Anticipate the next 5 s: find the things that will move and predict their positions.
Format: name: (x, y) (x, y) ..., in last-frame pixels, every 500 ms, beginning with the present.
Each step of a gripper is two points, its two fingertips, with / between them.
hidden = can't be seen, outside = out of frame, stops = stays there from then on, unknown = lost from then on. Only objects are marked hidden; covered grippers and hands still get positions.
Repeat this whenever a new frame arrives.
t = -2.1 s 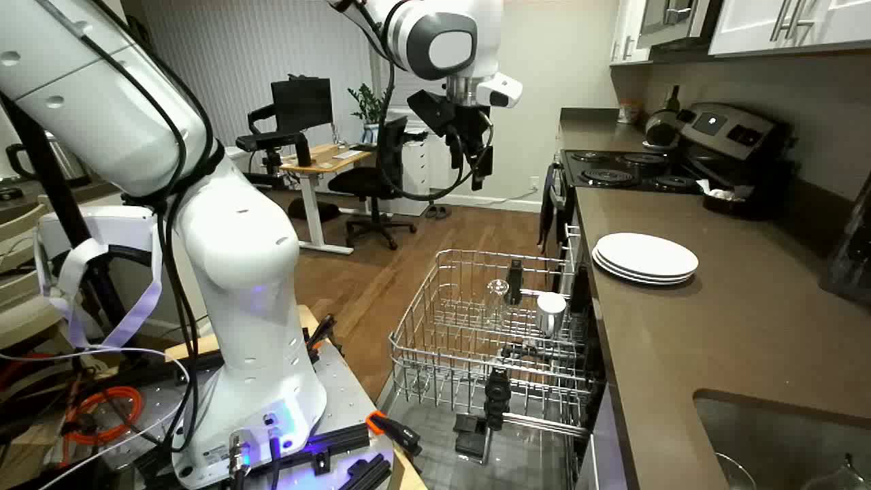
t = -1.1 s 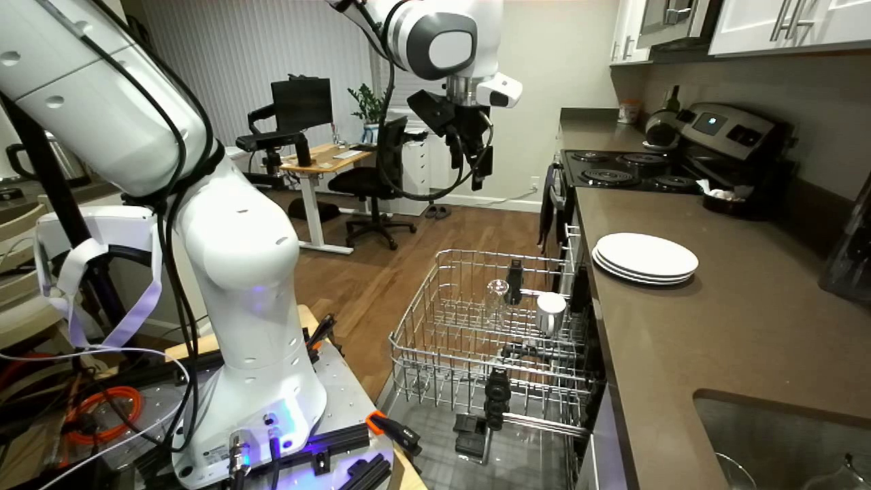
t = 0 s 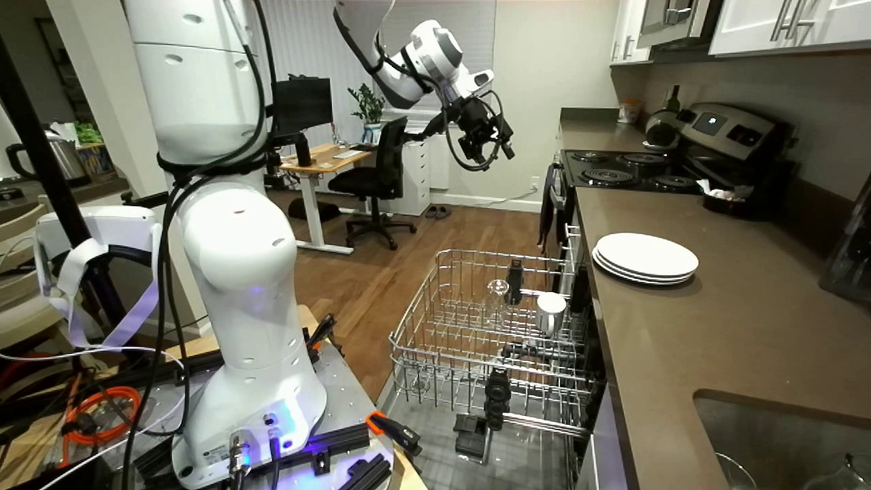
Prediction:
gripper: (511, 158)/(489, 169) (541, 173)/(522, 192) (574, 186)/(556, 206) (603, 200)/(584, 220) (594, 210)/(573, 227) (597, 211)/(577, 230) (617, 202)/(597, 223) (634, 201)/(616, 225) (640, 216)/(620, 240) (639, 217)/(613, 240) (637, 217)/(610, 238)

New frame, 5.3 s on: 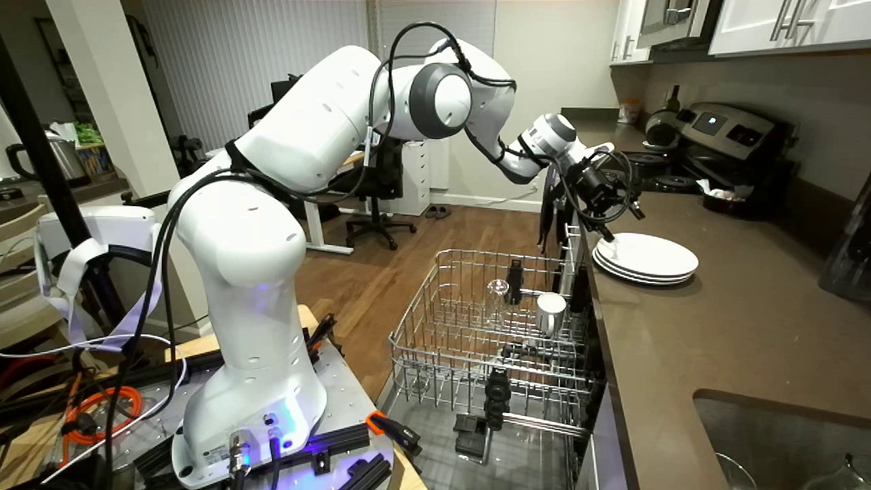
gripper: (642, 219)/(614, 239) (645, 221)/(617, 241) (643, 221)/(615, 240) (636, 222)/(608, 240) (636, 221)/(608, 240) (634, 212)/(607, 231) (624, 210)/(598, 229) (620, 218)/(594, 236) (616, 227)/(599, 239) (608, 236)/(604, 239) (610, 238)/(603, 243)

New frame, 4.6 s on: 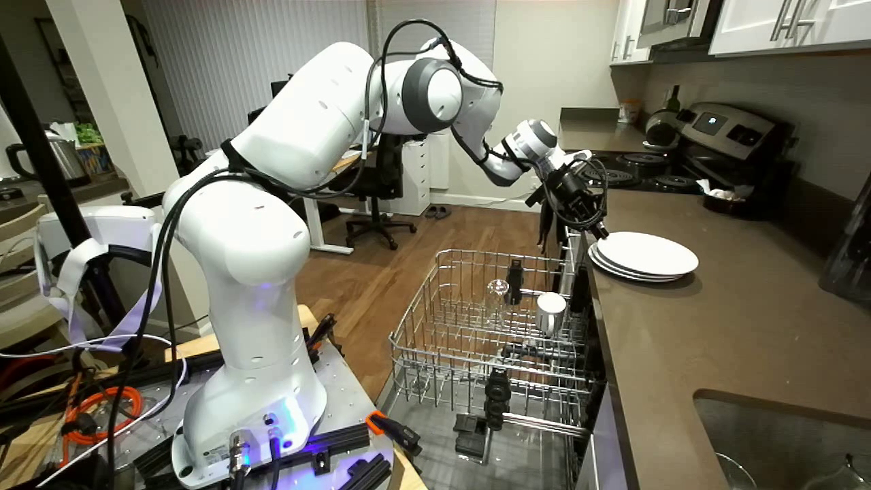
gripper: (607, 237)/(604, 239) (613, 236)/(603, 243) (611, 243)/(609, 245) (610, 241)/(608, 242) (603, 234)/(601, 236) (596, 234)/(594, 235) (598, 230)/(588, 237) (598, 226)/(581, 236) (600, 232)/(593, 237) (606, 230)/(593, 238) (607, 231)/(606, 232)

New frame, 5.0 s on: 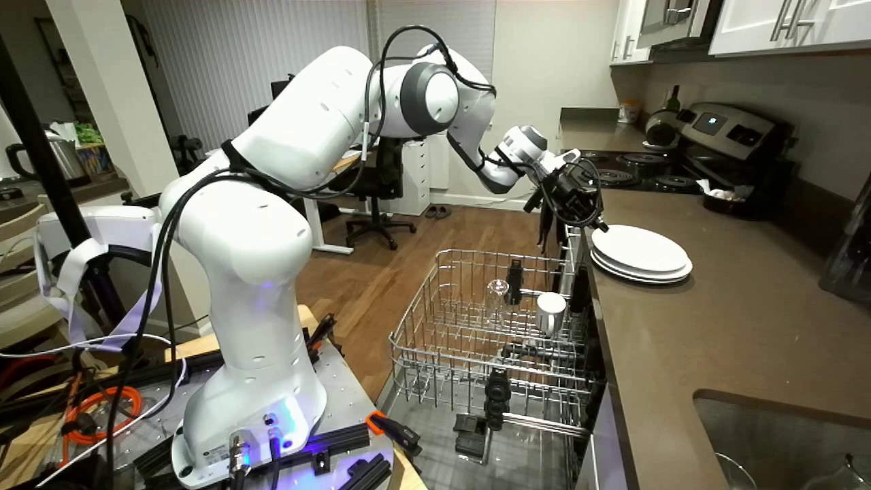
white plate: (640, 248) (635, 247) (630, 246) (626, 245) (627, 244) (625, 236) (612, 234) (608, 235) (597, 239) (578, 245) (548, 250)
gripper: (607, 231)/(606, 232) (606, 231)/(605, 232) (600, 226)/(599, 228) (597, 225)/(596, 226) (597, 224)/(596, 225) (594, 218)/(593, 220) (582, 219)/(581, 220) (579, 217)/(578, 219) (570, 222)/(569, 224) (553, 228)/(552, 230) (522, 231)/(522, 233)

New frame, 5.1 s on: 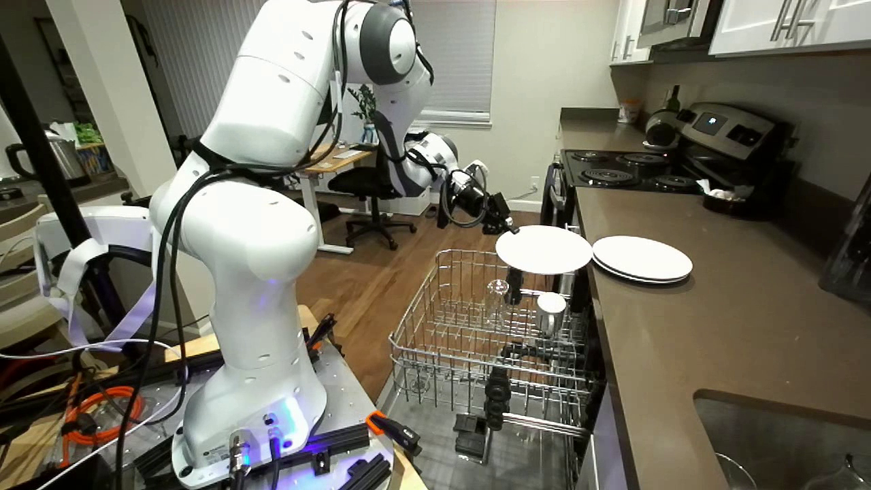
white plate: (544, 250) (514, 262) (509, 278) (500, 292) (517, 293) (511, 296) (483, 306) (455, 310) (439, 310) (433, 309) (440, 321)
gripper: (517, 232)/(517, 234) (489, 238)/(488, 239) (486, 248)/(485, 249) (484, 260)/(482, 260) (501, 257)/(499, 258) (498, 260)/(496, 261) (471, 271)/(469, 272) (445, 277)/(443, 277) (432, 276)/(430, 275) stops

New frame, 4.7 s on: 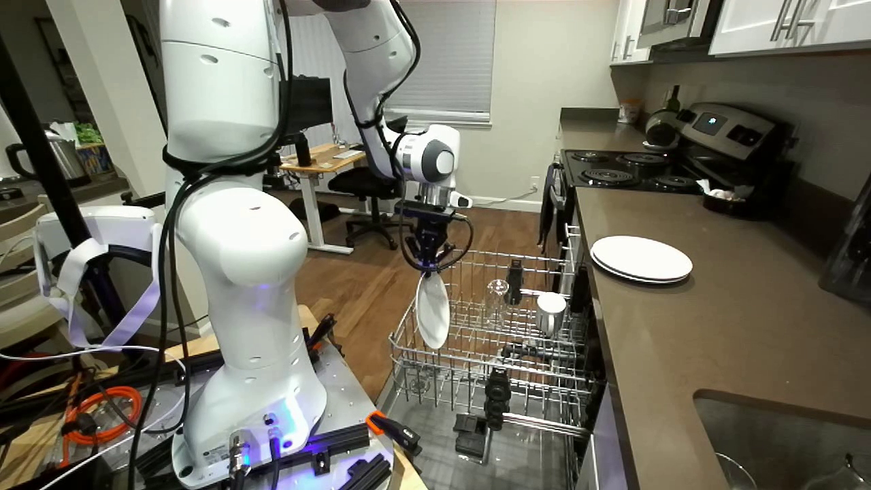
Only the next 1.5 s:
white plate: (433, 309) (443, 328) (448, 337) (448, 338)

